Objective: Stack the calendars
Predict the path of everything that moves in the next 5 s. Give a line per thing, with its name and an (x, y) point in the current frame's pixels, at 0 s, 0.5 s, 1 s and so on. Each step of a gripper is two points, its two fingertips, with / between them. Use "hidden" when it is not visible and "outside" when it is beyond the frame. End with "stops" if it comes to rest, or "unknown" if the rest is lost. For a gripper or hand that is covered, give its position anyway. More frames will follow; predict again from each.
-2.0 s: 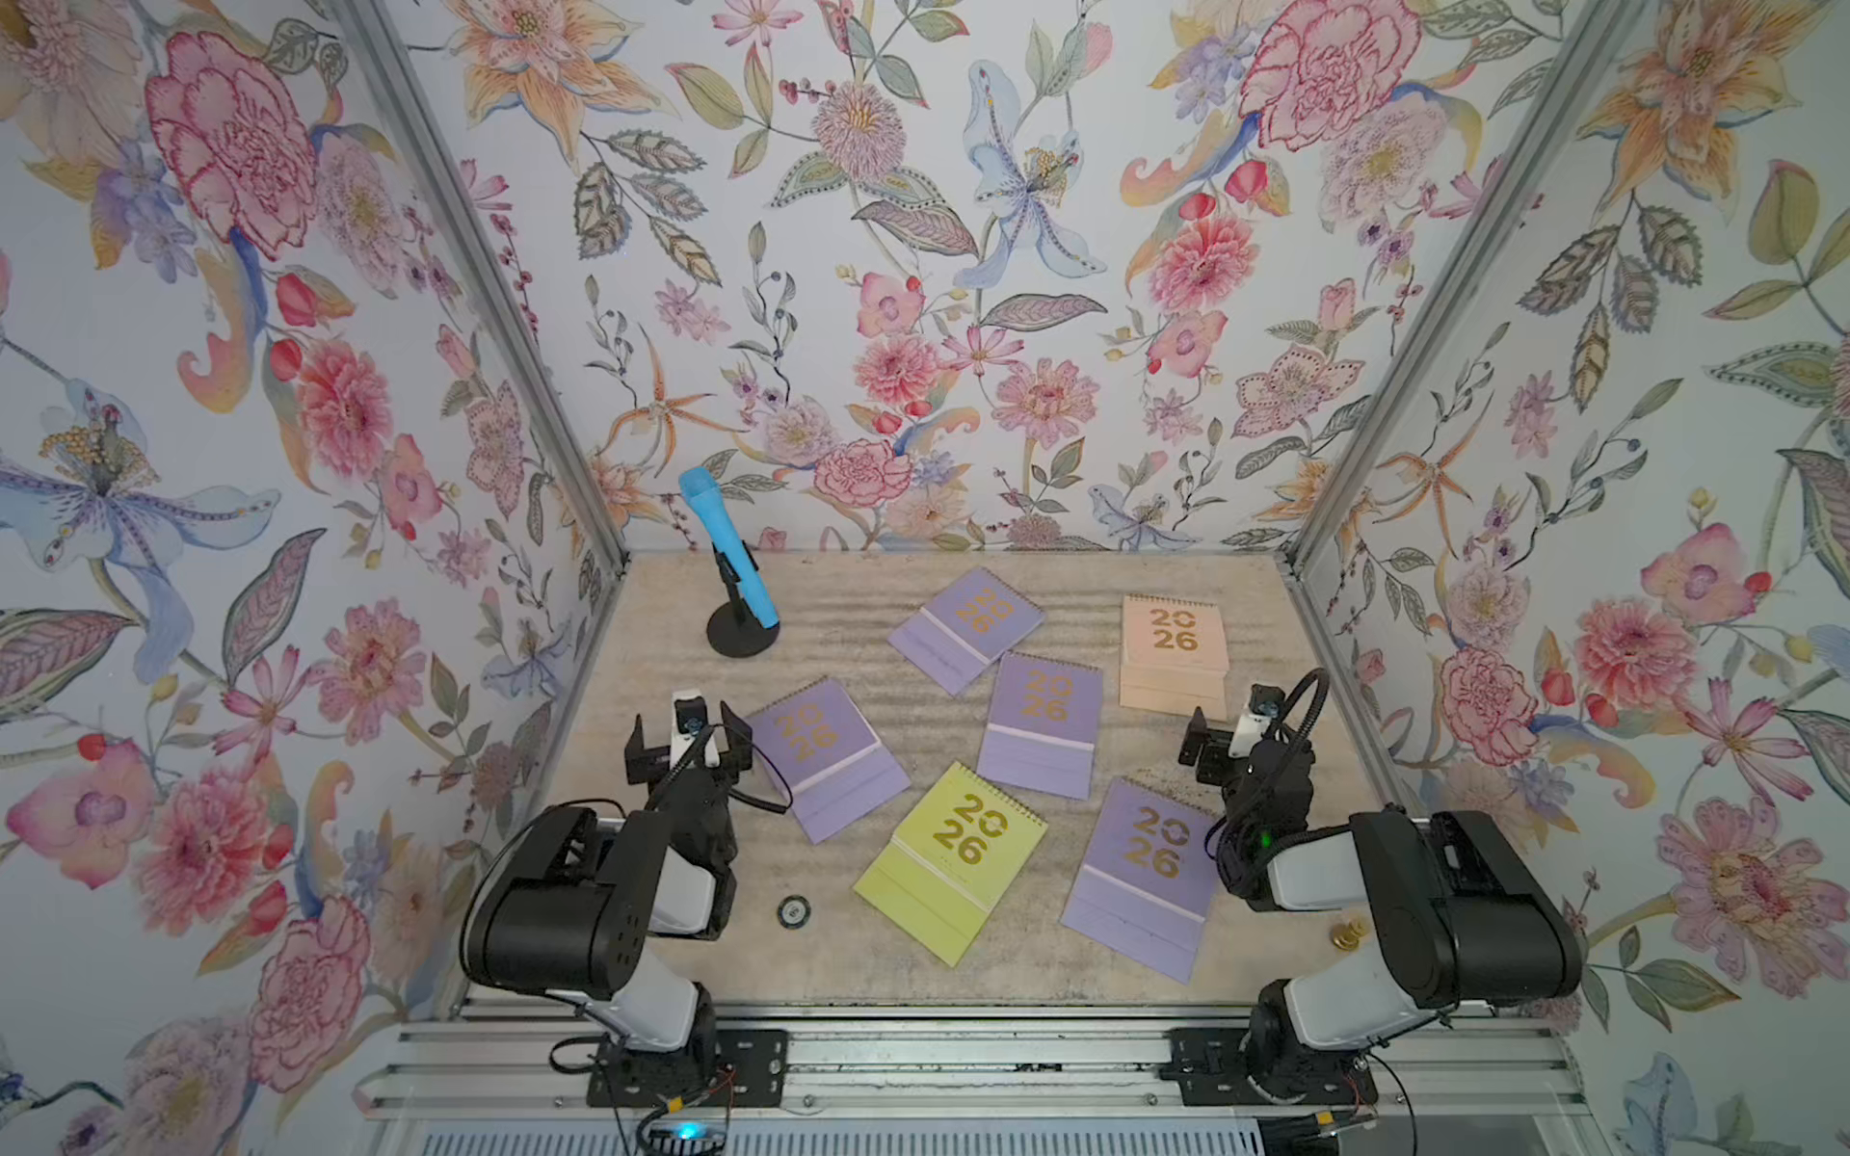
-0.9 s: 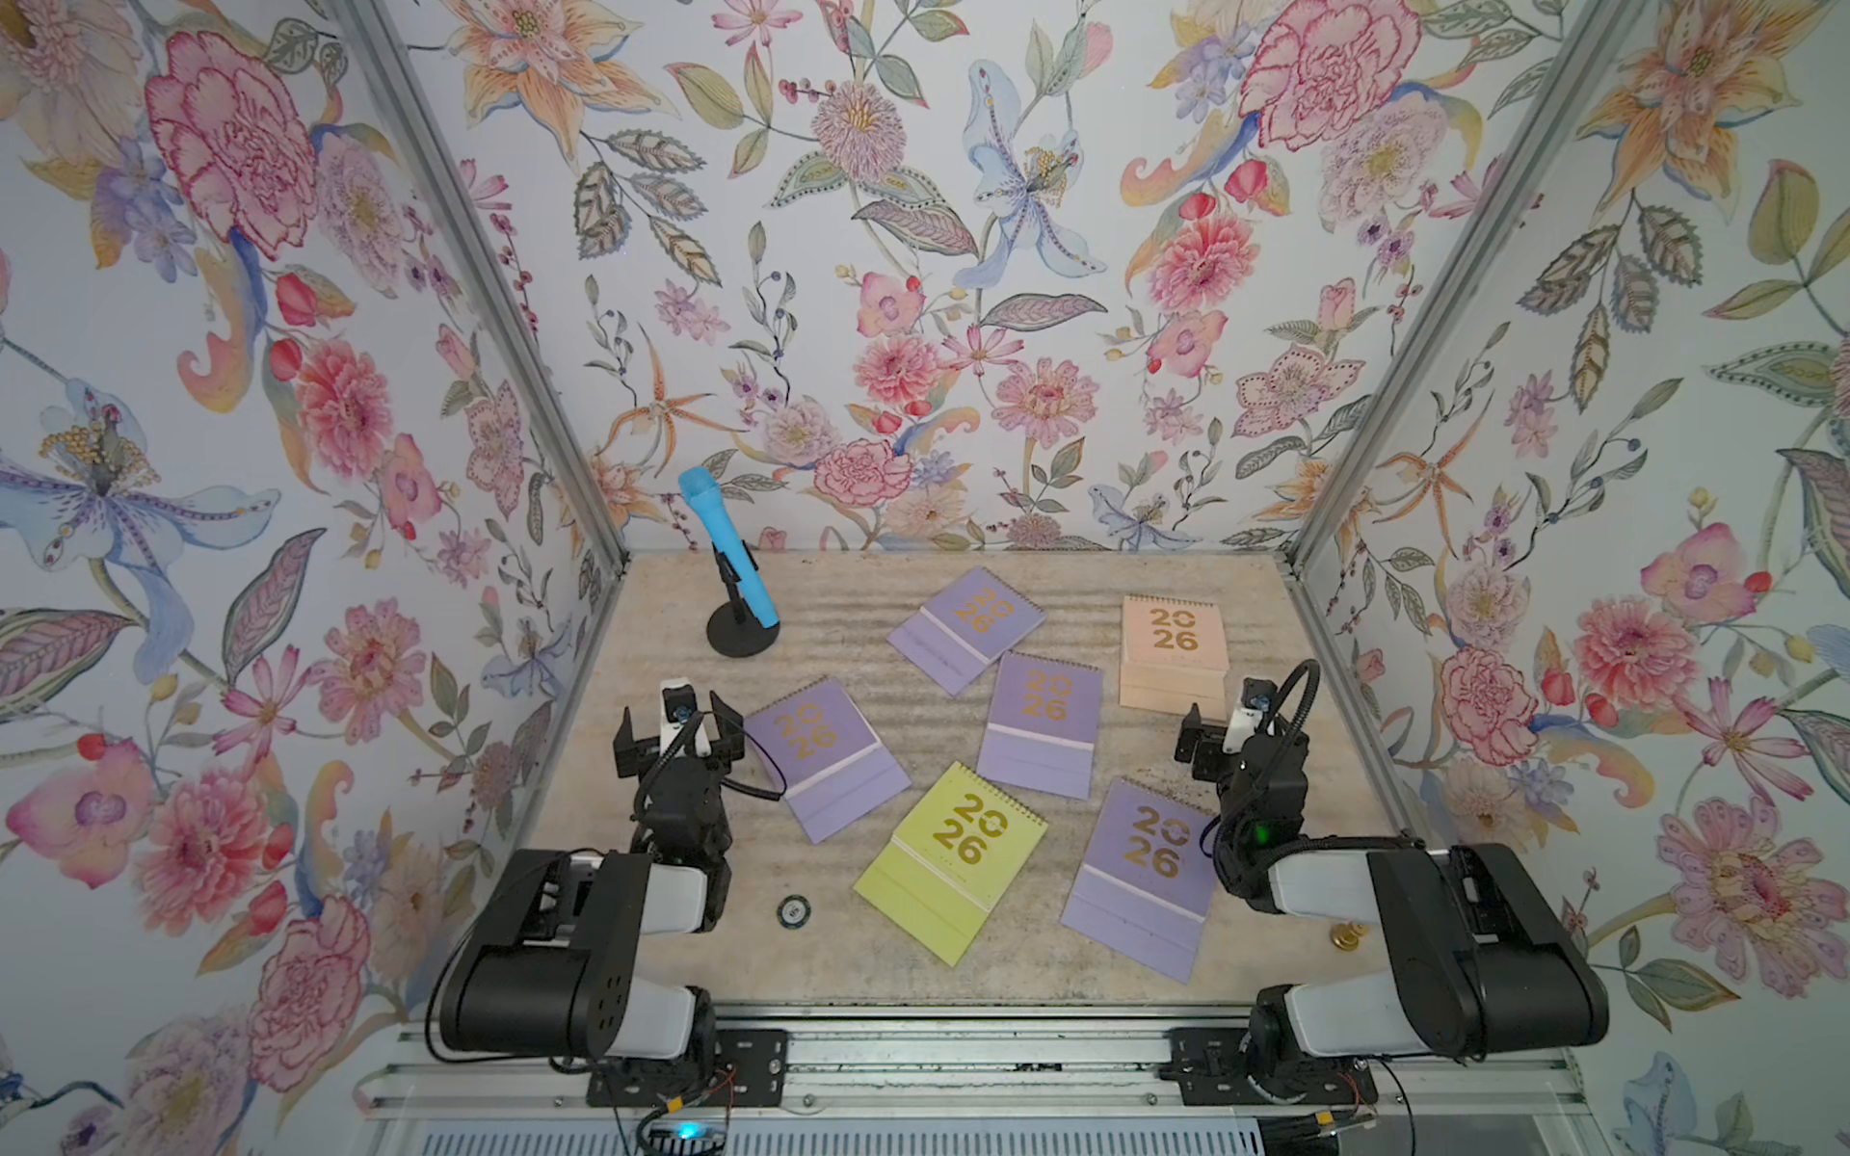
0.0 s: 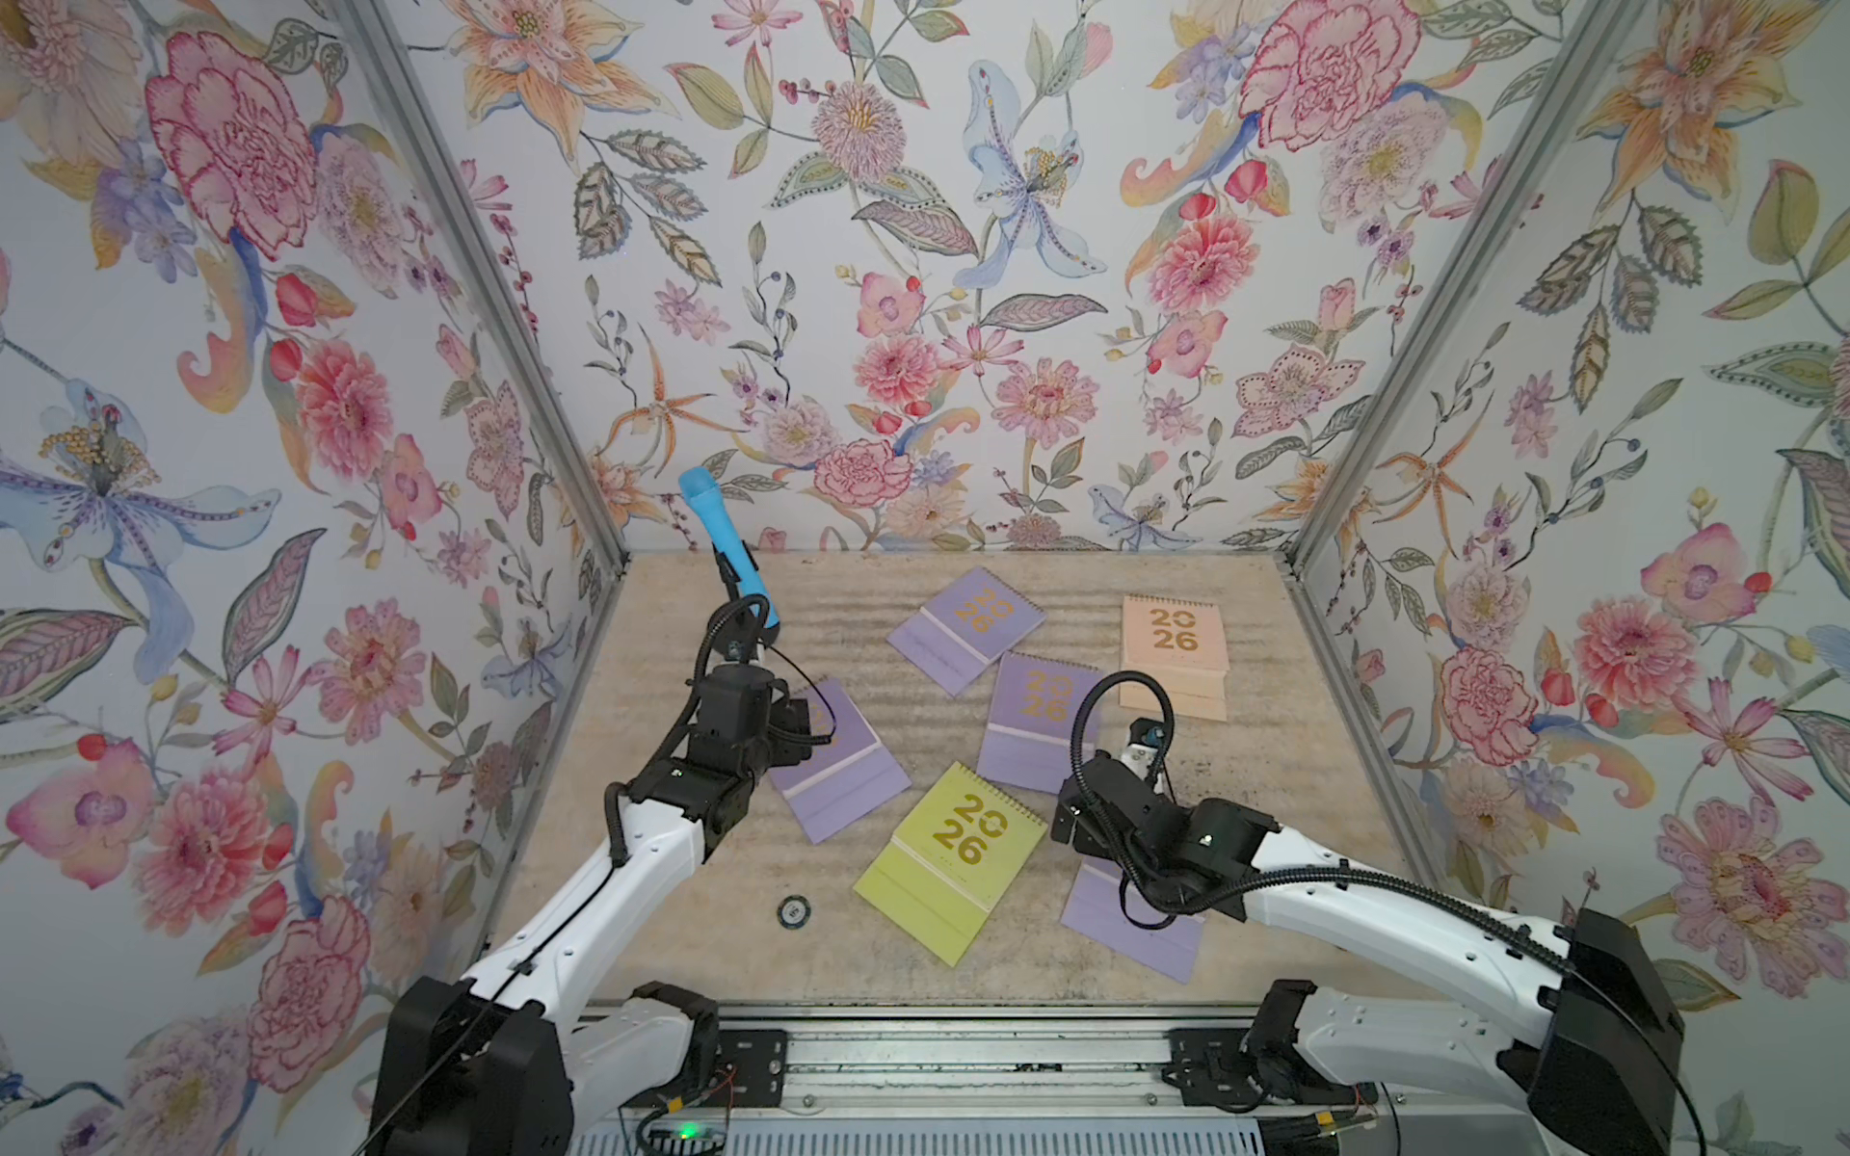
robot's left gripper: (741, 715)/(801, 711) (817, 786)/(842, 783) (865, 815)/(867, 815) (889, 828)/(891, 828) (902, 822)/(904, 822) (886, 846)/(888, 846) (878, 853)/(880, 853) (893, 802)/(895, 801) (987, 786)/(988, 786) (1069, 805)/(1071, 805) (1084, 828)/(1085, 828)
robot's right gripper: (1064, 801)/(1141, 820) (1014, 851)/(1087, 876) (1005, 849)/(1071, 880) (1001, 849)/(1066, 880) (983, 834)/(1043, 864) (951, 811)/(1009, 834) (952, 810)/(1009, 833) (1039, 800)/(1096, 837) (1165, 811)/(1219, 869) (1183, 850)/(1239, 909) (1167, 857)/(1222, 914)

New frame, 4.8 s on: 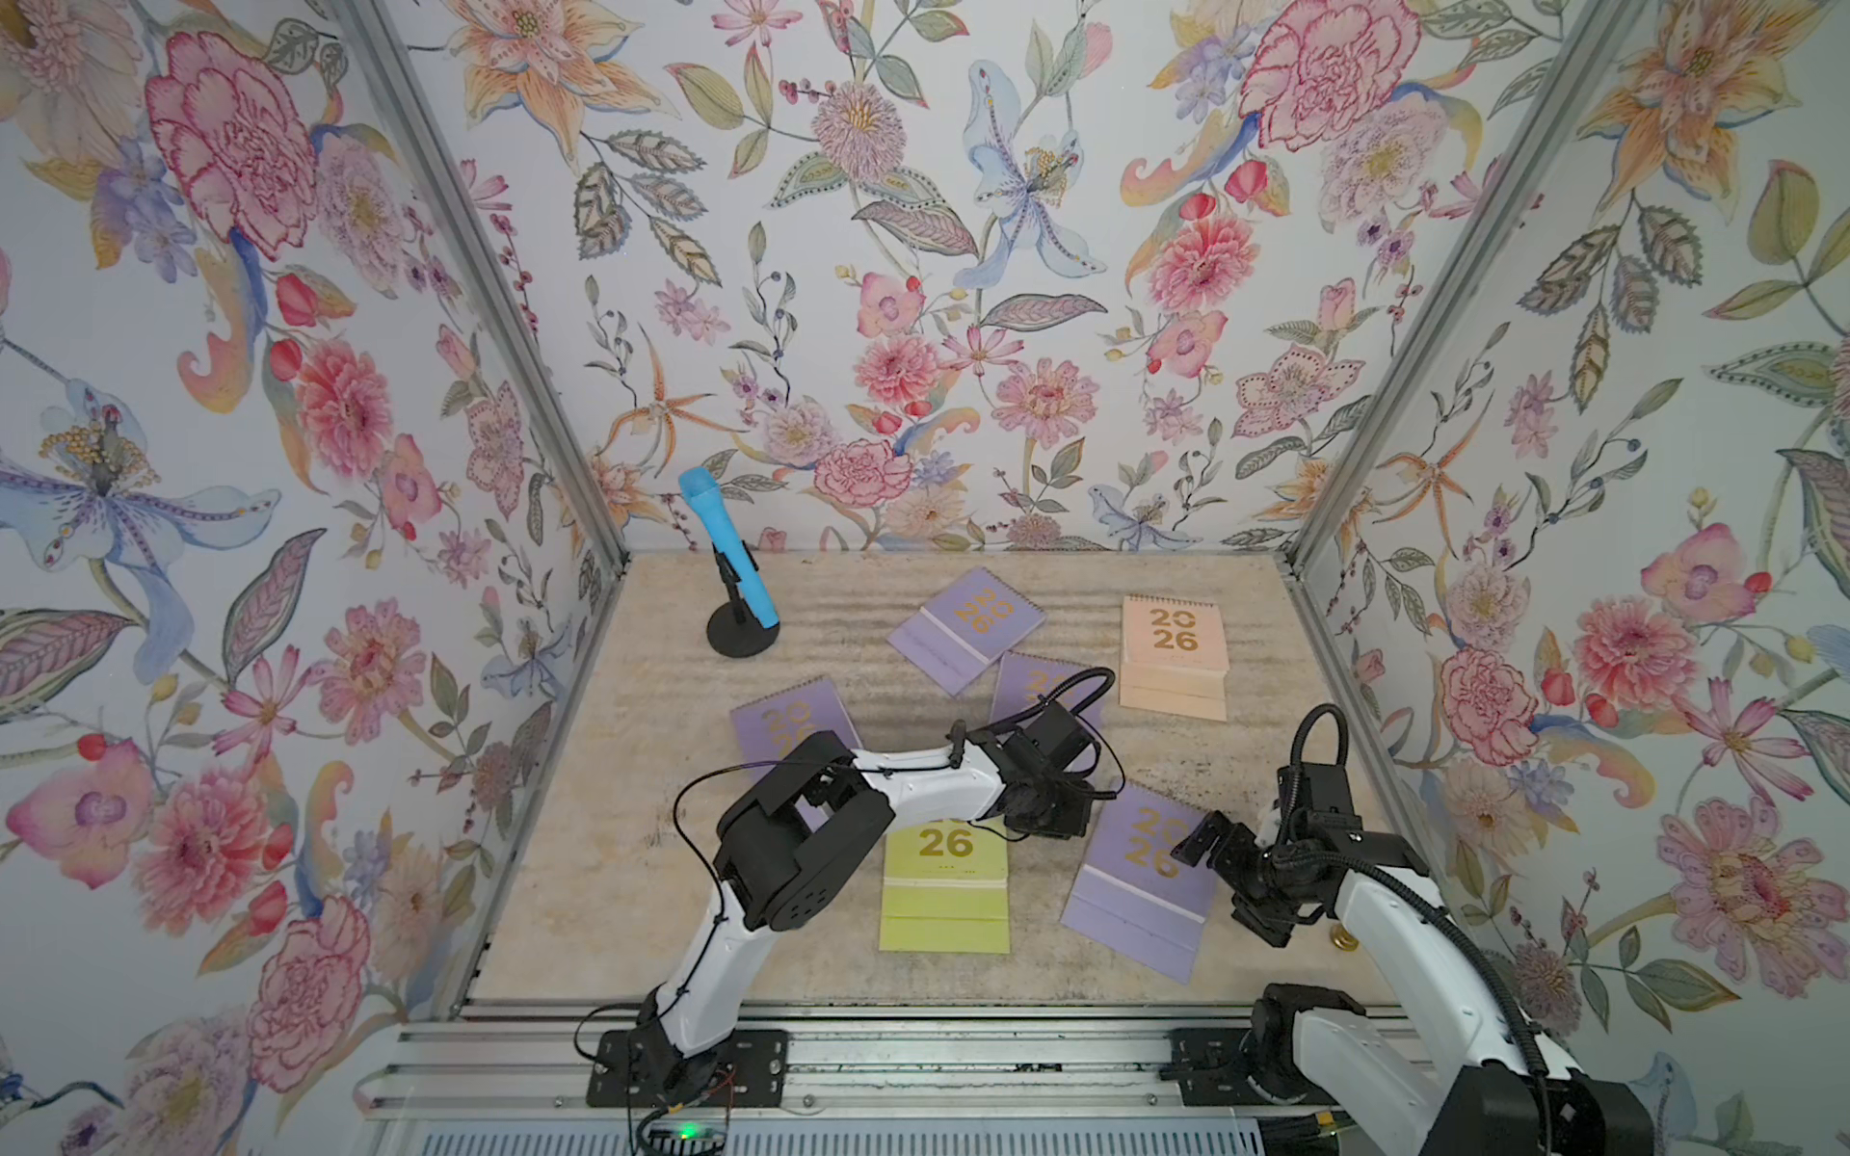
purple 2026 calendar: (1145, 876) (1145, 876) (1143, 872) (1142, 854) (1144, 839) (1148, 833) (1134, 826) (1103, 813) (1066, 801) (1022, 812) (986, 831)
robot's left gripper: (1079, 826)/(1081, 826) (1091, 830)/(1092, 830) (1096, 823)/(1097, 823) (1091, 813)/(1092, 813) (1093, 820)/(1095, 820) (1085, 814)/(1087, 814) (1058, 789)/(1059, 789) (980, 767)/(981, 766) (925, 806)/(926, 806) (896, 835)/(898, 834) (878, 854)/(880, 854)
robot's right gripper: (1174, 853)/(1231, 911) (1160, 852)/(1213, 908) (1154, 838)/(1201, 893) (1160, 811)/(1188, 854) (1169, 808)/(1179, 825) (1178, 817)/(1182, 821) (1182, 802)/(1185, 806) (1146, 782)/(1150, 785) (1090, 777)/(1094, 780) (1037, 776)/(1041, 779) (1001, 810)/(1004, 813)

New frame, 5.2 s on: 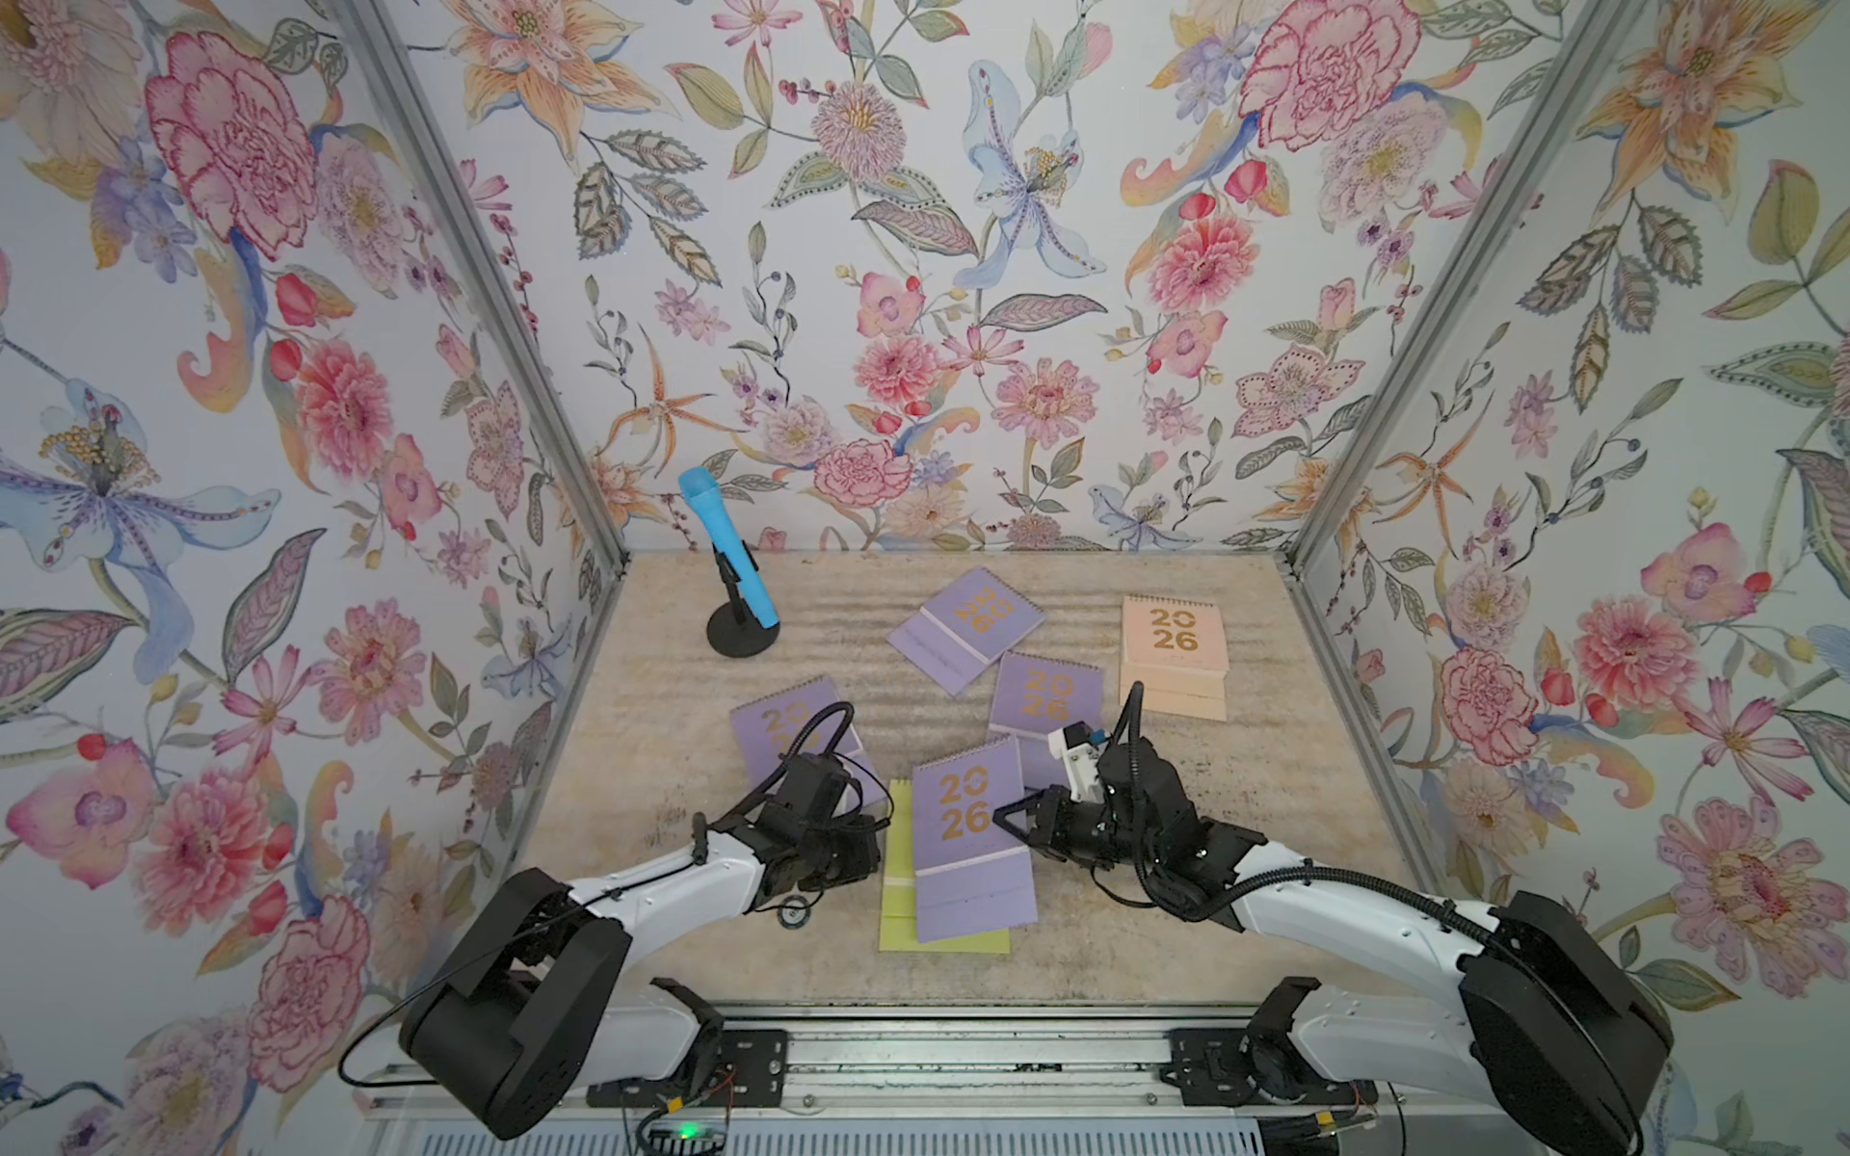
robot's left gripper: (876, 855)/(877, 855) (873, 857)/(875, 856) (878, 853)/(880, 853) (882, 851)/(883, 851) (882, 851)/(883, 851) (882, 851)/(883, 851) (881, 851)/(882, 851) (879, 851)/(880, 850) (876, 852)/(877, 851) (856, 848)/(858, 848) (893, 753)/(894, 752)
robot's right gripper: (995, 816)/(999, 817) (992, 817)/(995, 819) (990, 817)/(993, 818) (983, 825)/(986, 827) (973, 832)/(975, 834) (978, 839)/(988, 849) (988, 840)/(1005, 856) (1007, 839)/(1031, 860) (1030, 848)/(1063, 868) (1057, 831)/(1096, 857) (1106, 755)/(1143, 790)

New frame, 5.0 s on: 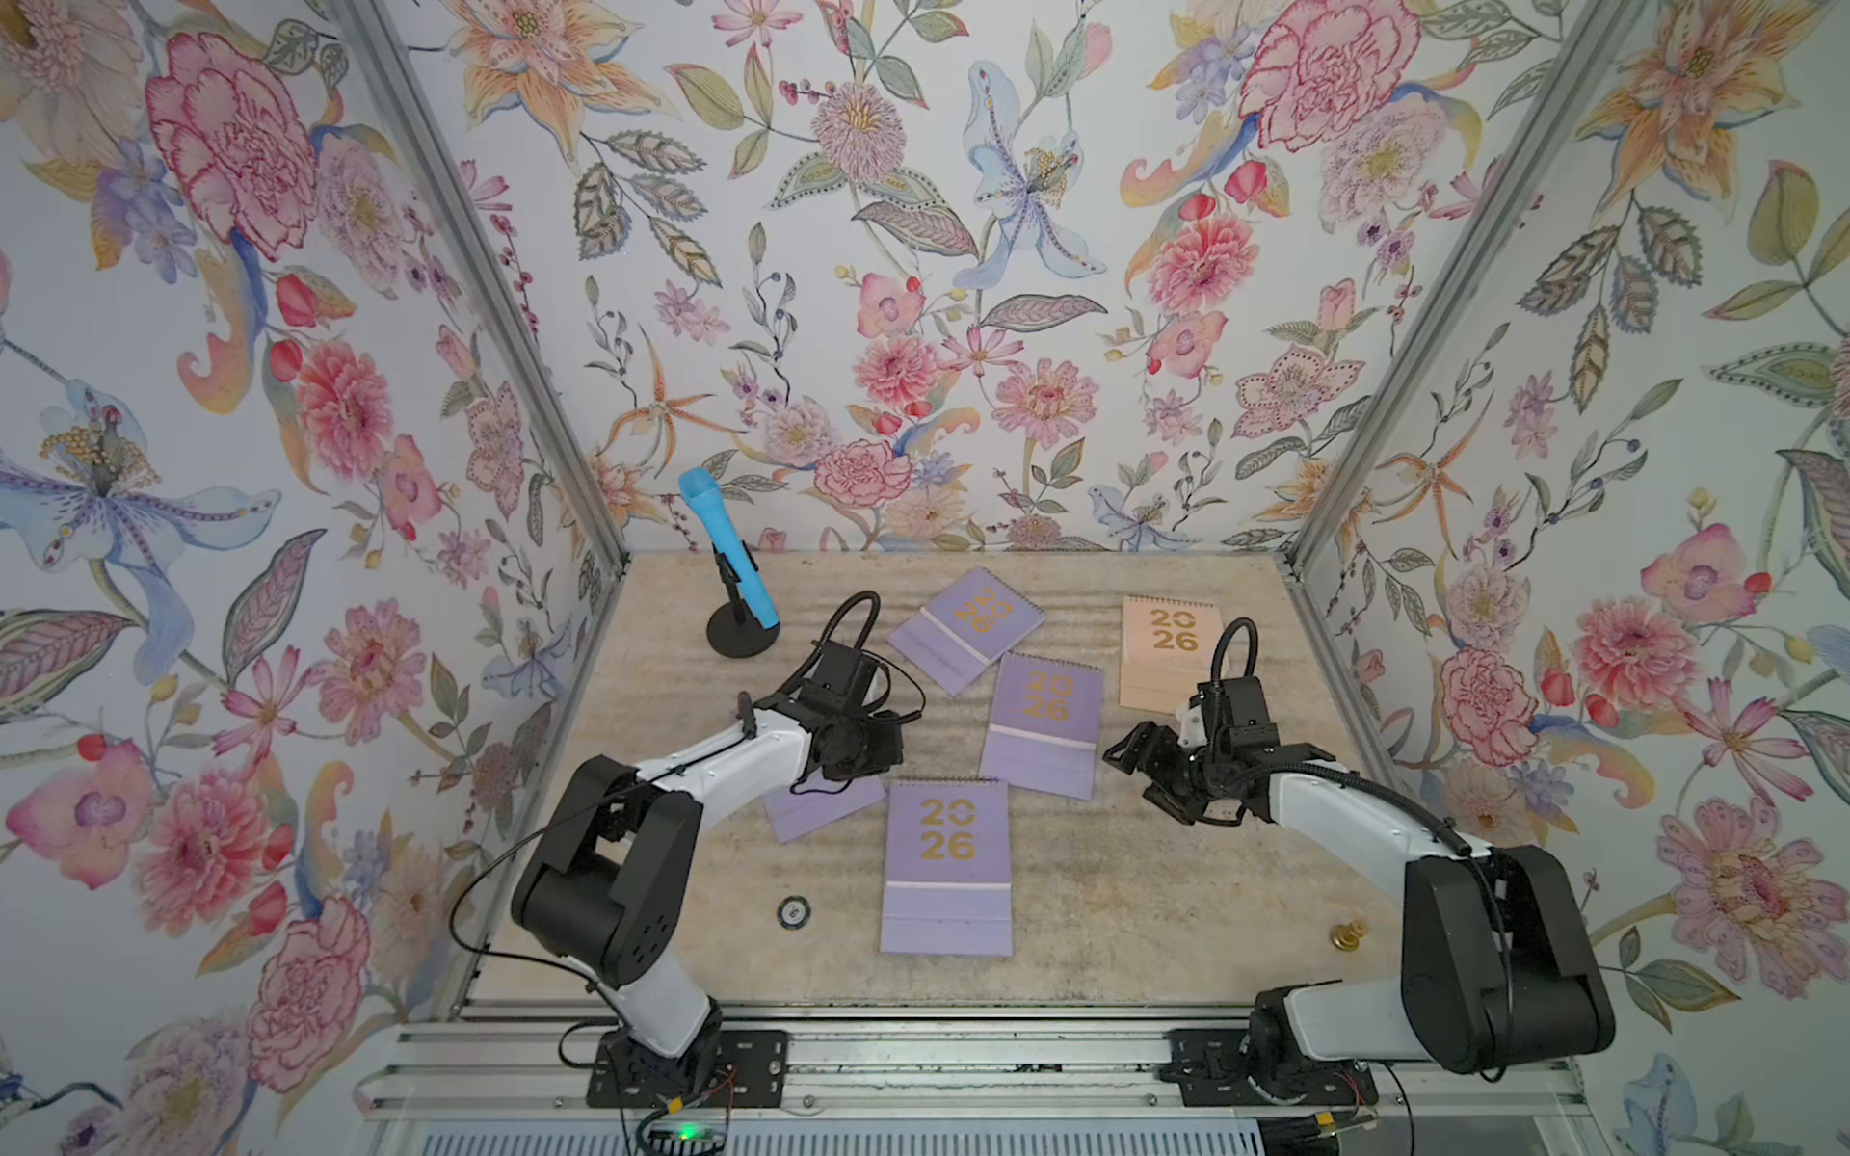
purple 2026 calendar: (1041, 725) (1041, 725) (1041, 725) (1045, 720) (1052, 711) (1058, 702) (1046, 734) (997, 832) (957, 850) stops
robot's left gripper: (893, 753)/(894, 752) (933, 704)/(935, 704) (972, 703)/(974, 703) (992, 703)/(993, 702) (994, 703)/(996, 702) (989, 703)/(990, 702) (942, 713)/(943, 713) (888, 794)/(889, 794) (874, 827)/(875, 826) stops
robot's right gripper: (1106, 755)/(1143, 790) (1093, 711)/(1127, 744) (1076, 709)/(1111, 740) (1065, 697)/(1090, 726) (1074, 700)/(1078, 709) (1088, 688)/(1090, 691) (1074, 722)/(1077, 725) (1027, 815)/(1029, 817) (985, 832)/(987, 834) stops

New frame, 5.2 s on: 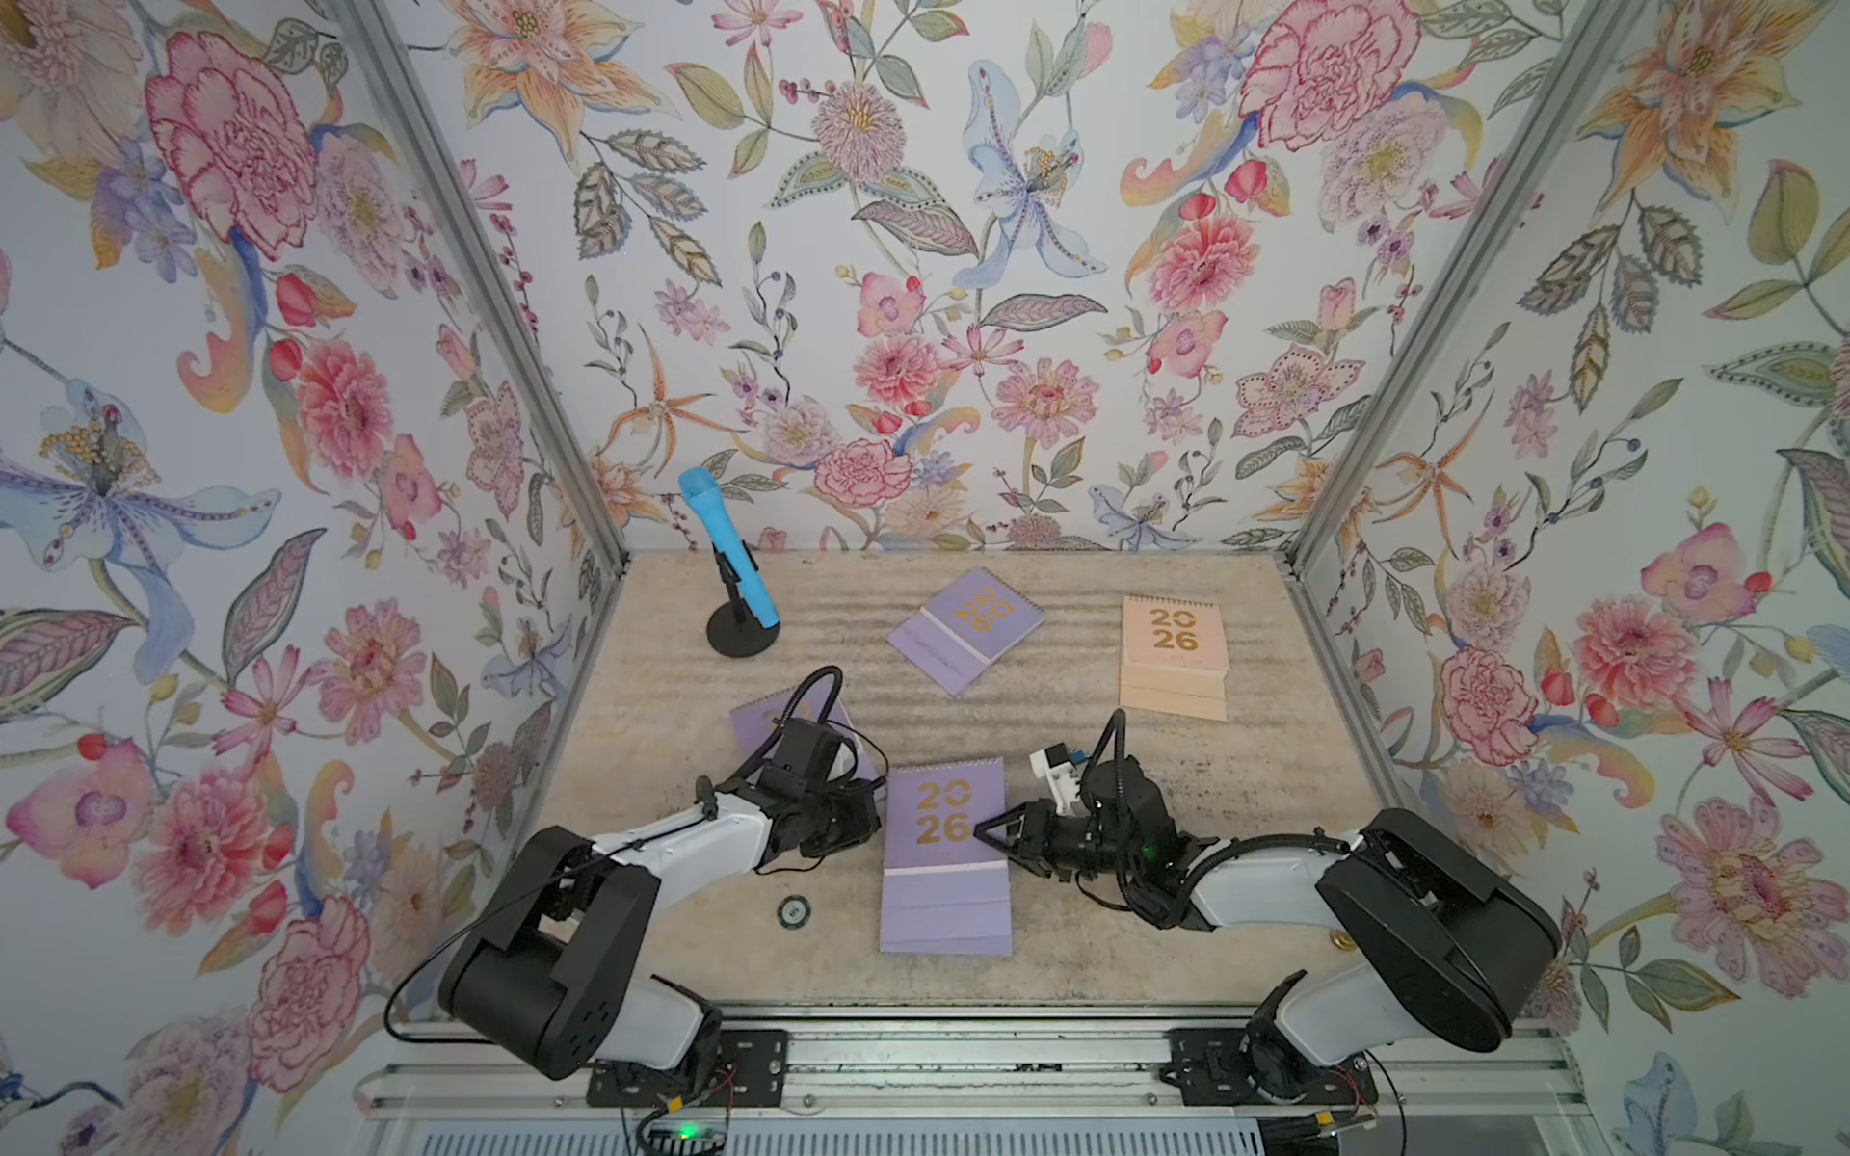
purple 2026 calendar: (806, 757) (806, 757) (806, 757) (806, 757) (806, 757) (806, 757) (800, 756) (782, 752) (770, 751) stops
robot's left gripper: (876, 822)/(878, 822) (876, 823)/(878, 822) (873, 820)/(874, 819) (796, 769)/(797, 768) (717, 772)/(719, 771) (724, 784)/(726, 783) (734, 785)/(736, 784) (730, 781)/(732, 780) (722, 782)/(723, 781) stops
robot's right gripper: (976, 830)/(984, 838) (993, 828)/(1004, 839) (1020, 809)/(1039, 821) (976, 735)/(1007, 746) (879, 692)/(918, 705) (834, 712)/(876, 726) (808, 725)/(849, 739) (798, 701)/(824, 718) (803, 706)/(817, 720) (793, 694)/(803, 705) (787, 696)/(800, 711)

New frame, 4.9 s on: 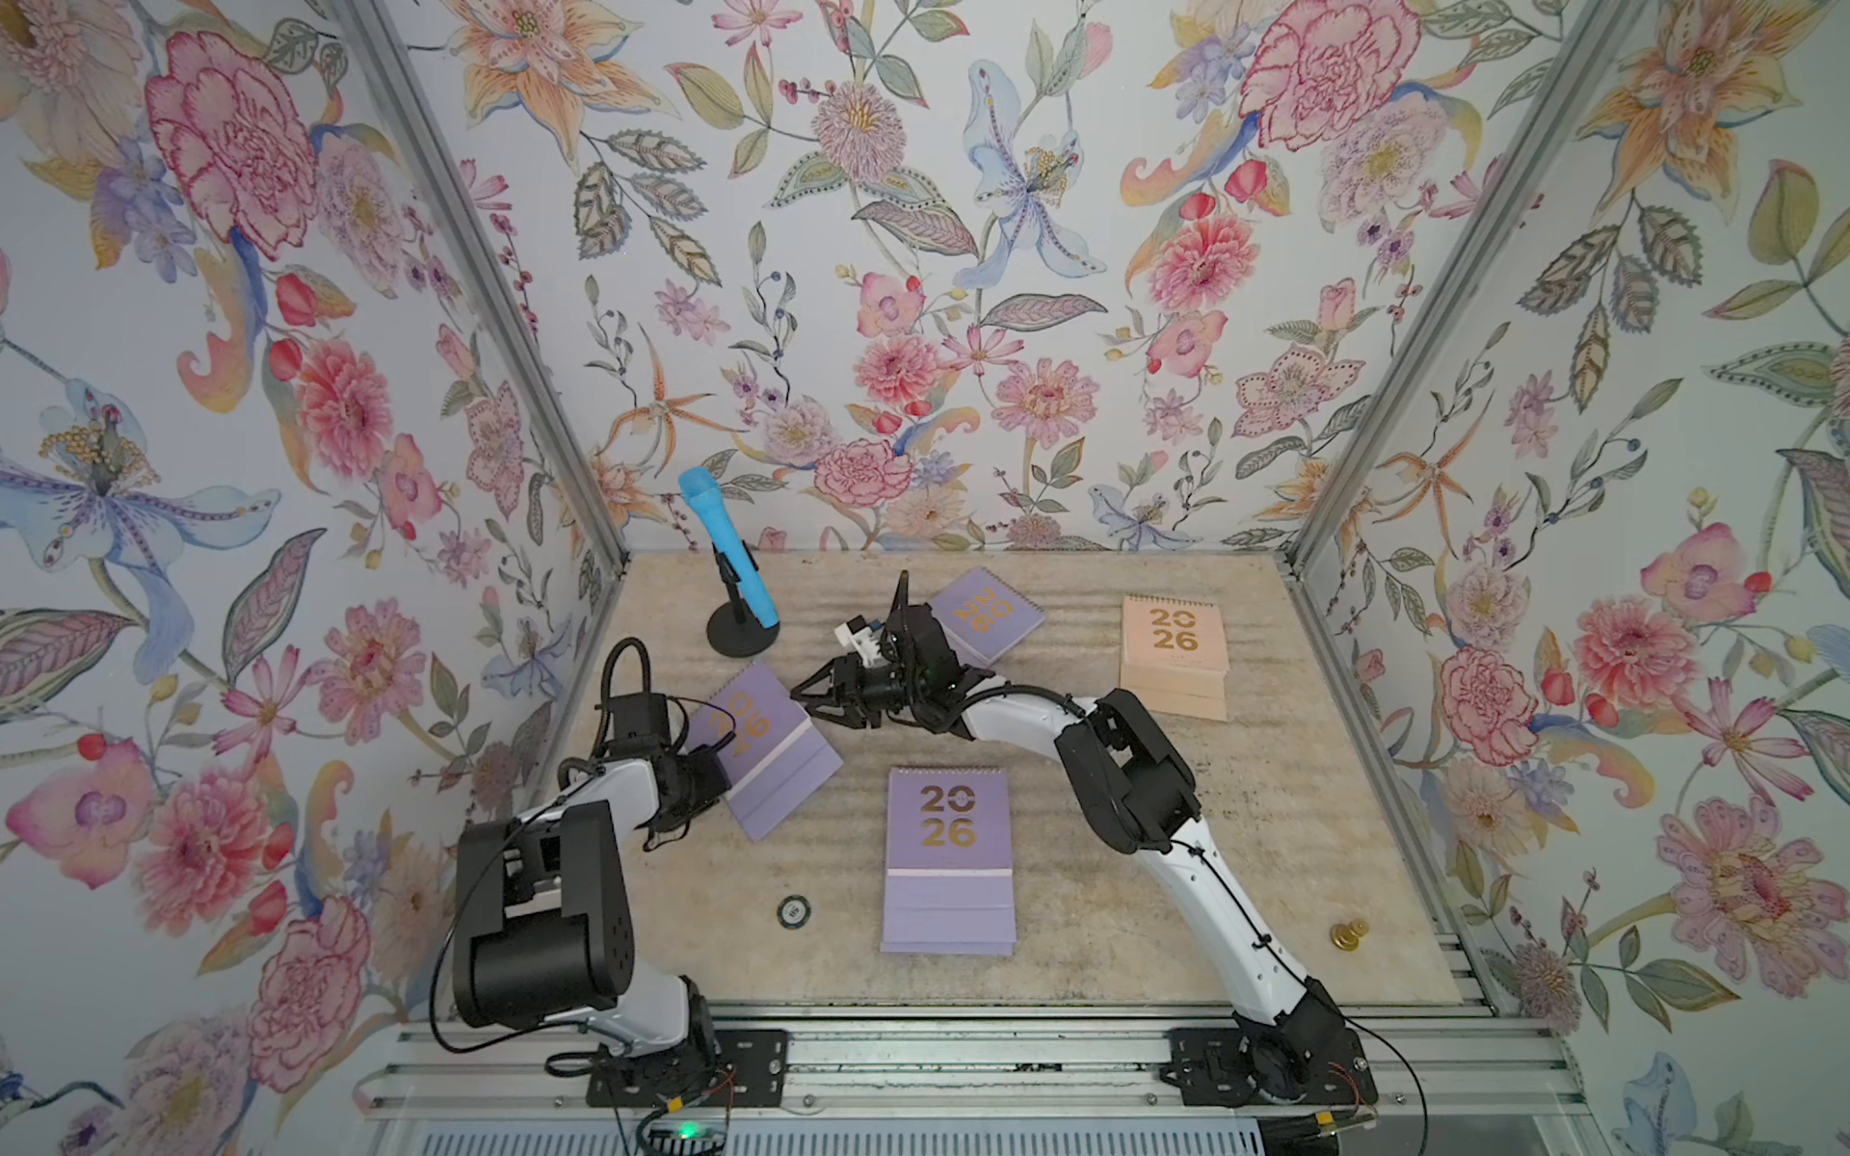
purple 2026 calendar: (760, 751) (755, 749) (750, 746) (759, 747) (767, 747) (790, 754) (851, 782) (918, 821) (948, 842) stops
robot's left gripper: (717, 790)/(718, 789) (716, 793)/(717, 792) (721, 792)/(722, 791) (722, 792)/(724, 791) (727, 795)/(728, 795) (722, 786)/(723, 785) (754, 771)/(755, 770) (806, 782)/(807, 781) (860, 807)/(861, 806) (870, 809)/(872, 808) (876, 815)/(878, 814)
robot's right gripper: (788, 696)/(801, 711) (778, 690)/(792, 708) (742, 723)/(757, 742) (769, 733)/(785, 744) (777, 731)/(785, 735) (800, 731)/(804, 733) (869, 761)/(873, 763) (935, 821)/(938, 823) (964, 835)/(968, 837) stops

